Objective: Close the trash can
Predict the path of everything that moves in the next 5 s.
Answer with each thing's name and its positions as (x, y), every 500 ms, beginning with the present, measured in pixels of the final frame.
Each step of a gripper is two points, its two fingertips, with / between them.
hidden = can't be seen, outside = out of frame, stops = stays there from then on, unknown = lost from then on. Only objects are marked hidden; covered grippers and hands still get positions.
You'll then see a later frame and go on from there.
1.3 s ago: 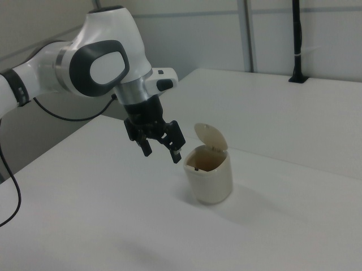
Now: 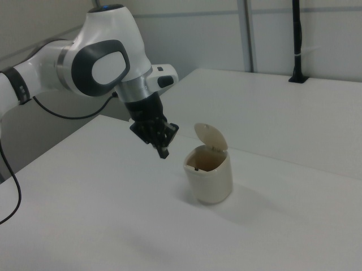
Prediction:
cream trash can lid: (211, 137) (211, 137) (211, 137) (209, 140) (208, 149) (206, 158) stops
gripper: (167, 156)/(167, 156) (201, 116)/(201, 116) (209, 115)/(209, 115) (207, 130)/(207, 130) (206, 155)/(206, 155) (206, 168)/(206, 168) (206, 166)/(205, 166) (184, 164)/(184, 164) (163, 163)/(160, 162) (172, 164)/(155, 159) (176, 162)/(149, 155)

